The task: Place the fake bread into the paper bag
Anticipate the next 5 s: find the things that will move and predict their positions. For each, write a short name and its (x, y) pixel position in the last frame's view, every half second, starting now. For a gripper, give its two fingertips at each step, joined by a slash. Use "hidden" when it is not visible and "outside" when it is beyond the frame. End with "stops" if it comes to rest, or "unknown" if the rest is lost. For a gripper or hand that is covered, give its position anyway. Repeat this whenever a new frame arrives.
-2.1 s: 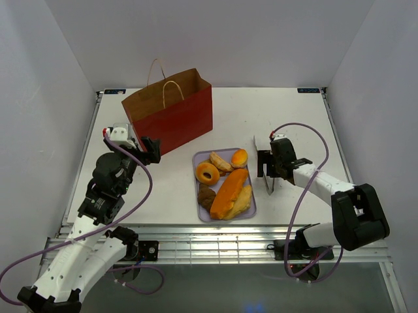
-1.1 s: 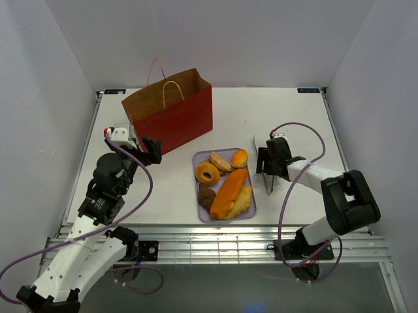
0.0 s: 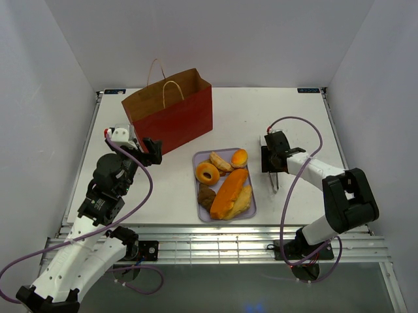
metal tongs: (271, 164) (273, 162) (275, 160) (266, 159) (248, 162) (237, 167) (235, 169) (233, 172) (233, 173) (234, 172) (233, 168)
robot's right gripper: (266, 169)/(277, 168) (269, 166)/(281, 165) (271, 163)/(282, 162) (261, 163)/(273, 160) (241, 168)/(252, 162) (232, 174)/(242, 166) (232, 175)/(241, 167) (231, 179)/(240, 171) (232, 178)/(239, 172) (234, 176)/(238, 173) (231, 171)/(234, 169)

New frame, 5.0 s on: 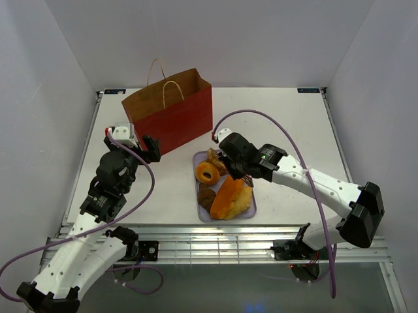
metal tongs: (233, 168) (228, 153) (226, 115) (215, 94) (203, 90) (200, 88) (209, 90) (224, 104) (236, 133) (238, 158) (239, 173)
pale bread slice: (217, 159) (210, 140) (206, 97) (195, 77) (181, 74) hidden hidden hidden hidden hidden hidden
robot's right gripper: (231, 171)/(234, 169) (227, 156)/(231, 154) (225, 119)/(229, 117) (215, 96)/(218, 94) (201, 95)/(205, 93) (197, 96)/(205, 92) (200, 97)/(208, 93) (222, 108)/(230, 104) (233, 142)/(241, 137) (233, 166)/(241, 161) (234, 181)/(243, 174)

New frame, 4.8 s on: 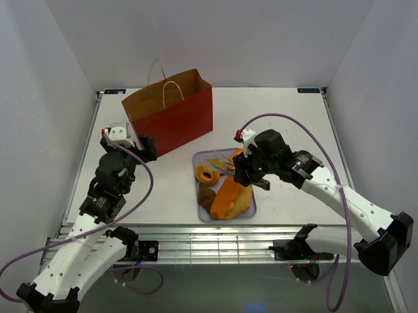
metal tongs: (238, 171) (239, 176) (238, 178) (237, 178) (238, 177) (233, 150) (228, 115) (223, 94) (219, 94) (229, 101) (246, 136)
ring-shaped bagel: (207, 173) (207, 173) (207, 173) (207, 173) (208, 170) (200, 135) (197, 93) (197, 72) hidden hidden hidden
robot's right gripper: (234, 179)/(242, 172) (236, 184)/(245, 177) (235, 186)/(244, 179) (236, 186)/(242, 180) (236, 183)/(241, 179) (232, 157)/(237, 154) (226, 117)/(232, 114) (221, 100)/(228, 97) (211, 103)/(224, 97) (220, 104)/(234, 98) (239, 141)/(252, 136)

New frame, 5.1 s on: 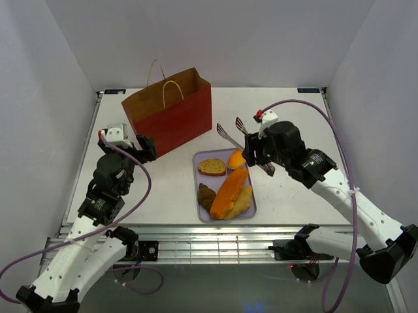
metal tongs: (250, 147) (248, 169) (249, 175) (250, 178) (249, 179) (248, 177) (247, 171) (242, 161) (230, 136) (222, 118) (214, 105)
small orange bun: (237, 159) (237, 159) (237, 159) (237, 160) (237, 160) (235, 158) (232, 152) (224, 140) (209, 112) (201, 91) (193, 78)
robot's left gripper: (127, 139)/(151, 137) (127, 139)/(151, 137) (126, 139)/(151, 137) (138, 138)/(140, 138) (139, 138)/(139, 138) (140, 138)/(140, 138) (140, 138)/(140, 138) (139, 138)/(139, 138) (139, 138)/(139, 138) (138, 138)/(140, 138) (126, 139)/(151, 137)
robot's right gripper: (243, 153)/(256, 148) (242, 176)/(254, 169) (245, 183)/(257, 174) (245, 185)/(258, 177) (247, 185)/(257, 178) (247, 183)/(254, 178) (244, 174)/(250, 170) (241, 167)/(246, 163) (228, 140)/(233, 136) (220, 121)/(226, 117) (213, 111)/(218, 108)

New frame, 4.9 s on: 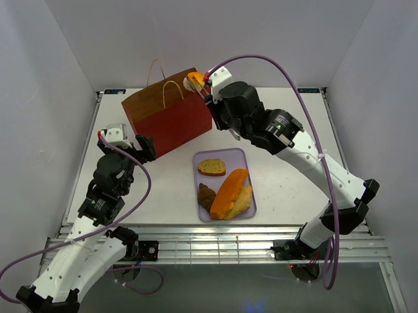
metal tongs: (215, 108) (211, 97) (205, 96) (200, 97) (200, 99) (221, 99) (238, 148) (247, 173) (257, 181) (264, 190) (261, 193)
small orange bun: (194, 82) (191, 68) (187, 70) (183, 74) hidden hidden hidden hidden hidden hidden hidden
robot's right gripper: (213, 112)/(219, 109) (209, 101)/(215, 97) (203, 99)/(209, 96) (199, 101)/(205, 98) (196, 106)/(208, 99) (214, 103)/(228, 96) (234, 153)/(245, 147) (242, 181)/(251, 176) (252, 186)/(262, 183) (256, 192)/(267, 192) (254, 196)/(265, 197)

